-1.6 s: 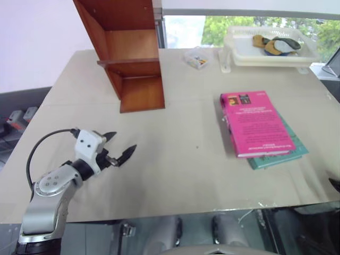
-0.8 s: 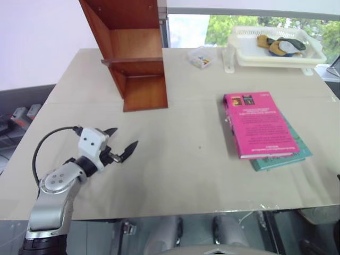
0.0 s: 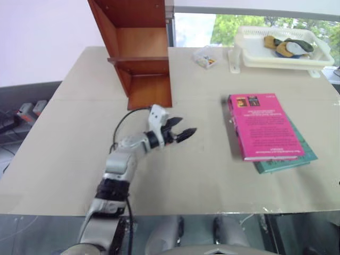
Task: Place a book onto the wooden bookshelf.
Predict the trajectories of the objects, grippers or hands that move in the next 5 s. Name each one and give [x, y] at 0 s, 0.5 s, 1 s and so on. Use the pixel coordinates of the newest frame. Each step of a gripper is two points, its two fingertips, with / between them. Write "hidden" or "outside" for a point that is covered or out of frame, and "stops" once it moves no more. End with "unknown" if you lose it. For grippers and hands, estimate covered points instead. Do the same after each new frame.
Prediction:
pink book: [263, 126] [264, 126] [264, 126] [264, 126] [260, 125] [257, 124] [240, 122] [222, 123] [222, 122] [219, 116] [217, 109]
teal book: [274, 136] [273, 135] [273, 135] [273, 135] [269, 133] [265, 133] [247, 131] [230, 132] [229, 131] [234, 131] [241, 132]
left gripper: [183, 118]/[197, 129] [216, 126]/[219, 132] [241, 132]/[236, 135] [240, 132]/[237, 135] [195, 104]/[197, 106] [168, 107]/[169, 109] [168, 109]/[169, 111] [163, 109]/[165, 111] [178, 116]/[178, 118] [201, 121]/[199, 123] [208, 119]/[207, 121]
right gripper: outside outside outside outside [325, 142]/[339, 134] [297, 128]/[318, 123] [271, 125]/[284, 117] [263, 126]/[276, 116] [303, 147]/[321, 135] [322, 163]/[339, 150] [319, 164]/[337, 150]

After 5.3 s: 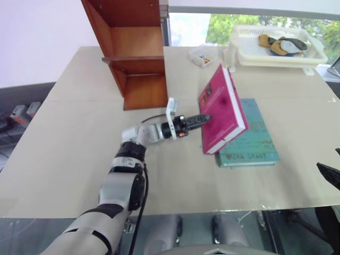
pink book: [222, 110] [226, 116] [231, 118] [231, 118] [232, 117] [245, 61] [236, 37] [173, 28] [142, 40] [137, 46] [135, 48]
left gripper: [211, 116]/[210, 118] [208, 103]/[207, 106] [201, 112]/[194, 122] [216, 112]/[210, 127] [216, 117]/[213, 124] [232, 71]/[228, 79] [233, 35]/[231, 47] [179, 24]/[178, 37] [150, 35]/[149, 47] [146, 40]/[146, 52] [140, 34]/[144, 54]
right gripper: [317, 163]/[335, 149] [314, 161]/[333, 147] [313, 160]/[330, 145] [316, 163]/[334, 148] [317, 162]/[335, 147] [321, 152]/[339, 138] outside outside outside [333, 69]/[339, 59] [336, 71]/[339, 62]

